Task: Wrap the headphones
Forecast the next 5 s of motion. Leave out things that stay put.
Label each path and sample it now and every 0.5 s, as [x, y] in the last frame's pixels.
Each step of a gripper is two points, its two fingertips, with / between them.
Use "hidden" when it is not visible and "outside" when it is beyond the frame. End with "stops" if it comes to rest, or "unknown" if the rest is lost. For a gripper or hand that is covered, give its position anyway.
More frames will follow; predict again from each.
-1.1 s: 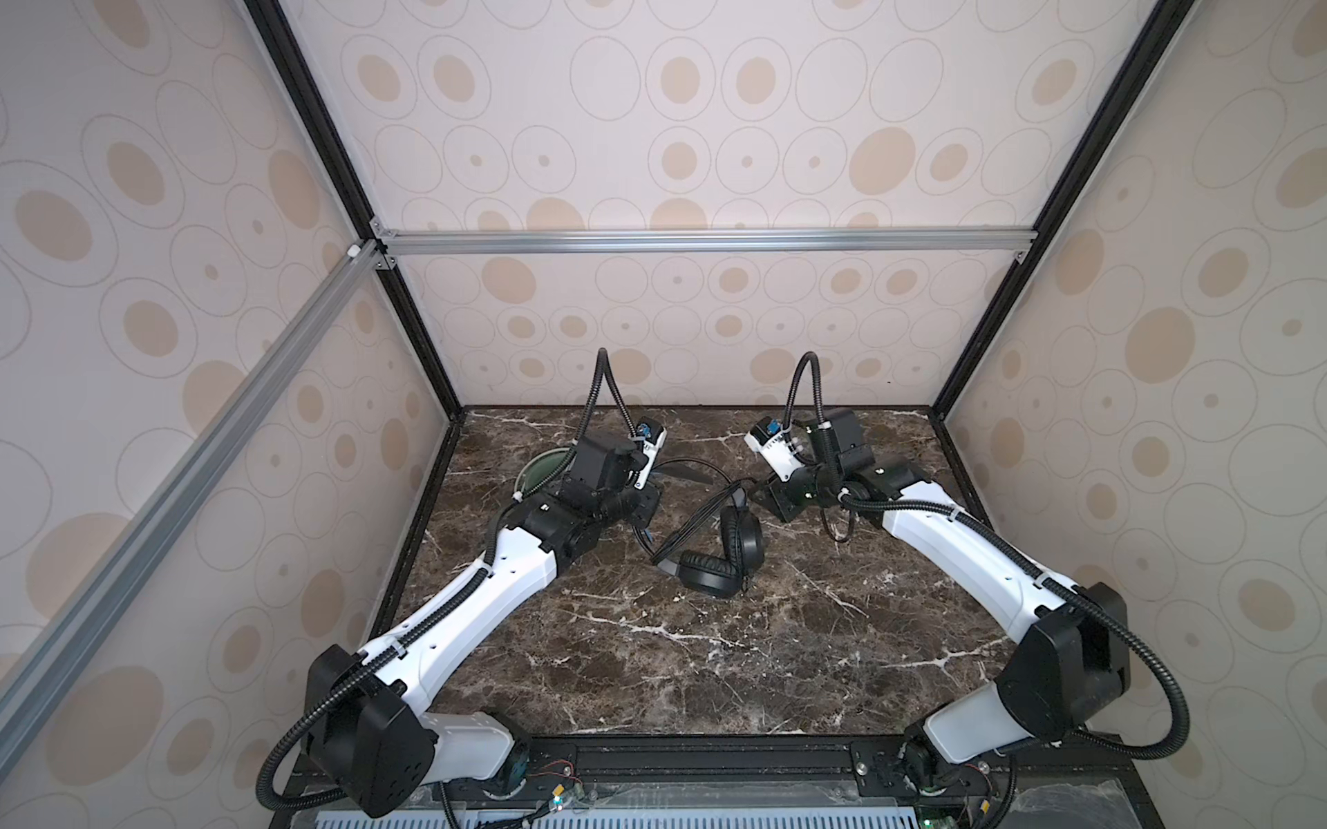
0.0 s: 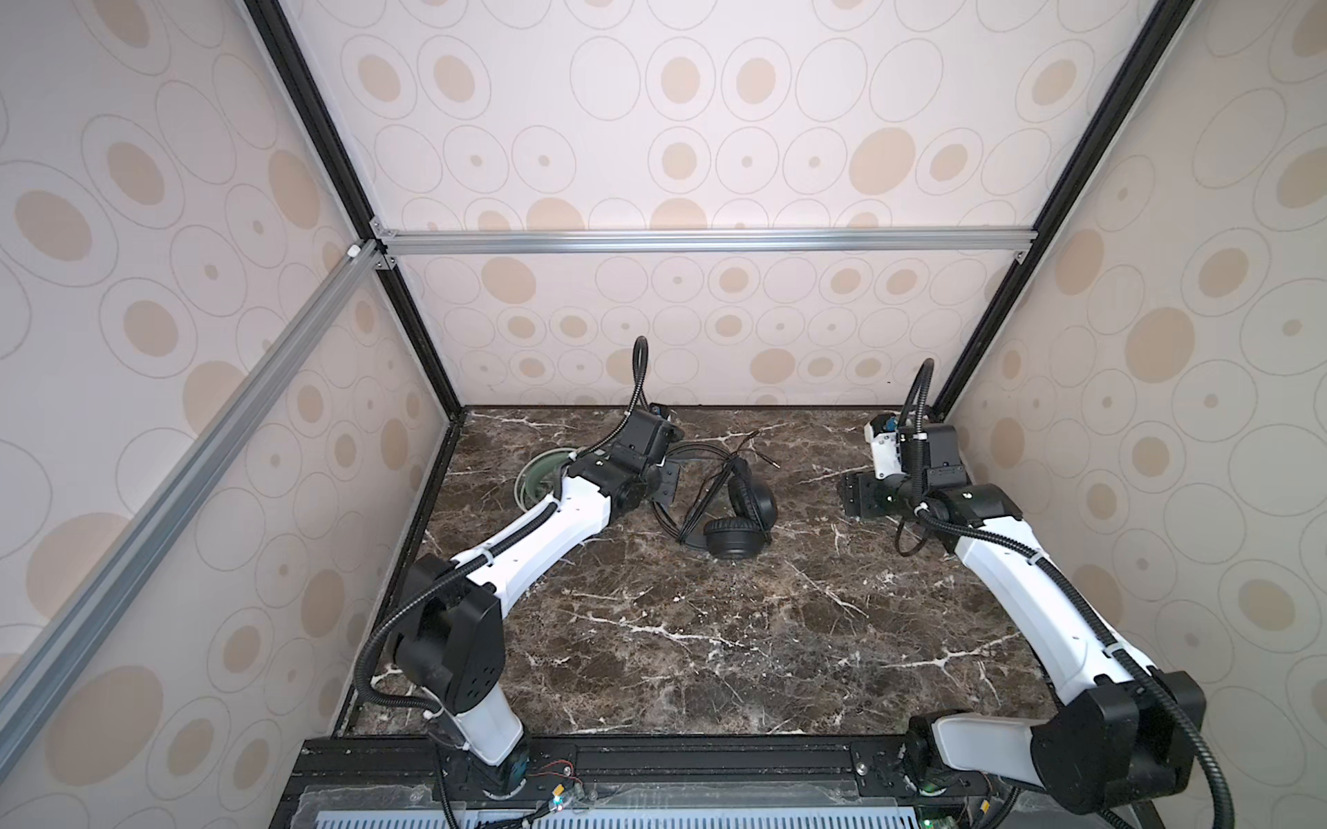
left gripper: [655, 491]/[666, 493] [677, 490]/[687, 492] [678, 487]/[688, 489] [672, 484]/[685, 487] [669, 483]/[687, 488] [666, 481]/[688, 489] [655, 468]/[682, 475] [556, 510]/[591, 512] [531, 520]/[566, 522] [517, 526]/[552, 528] [518, 526]/[554, 526]
right gripper: [840, 497]/[840, 481] [841, 499]/[840, 482] [841, 503]/[840, 486] [839, 505]/[839, 488] [838, 503]/[838, 487] [838, 502]/[838, 485] [842, 508]/[842, 491] [860, 537]/[869, 520] [851, 535]/[860, 519] [844, 537]/[852, 520] [840, 541]/[846, 524]

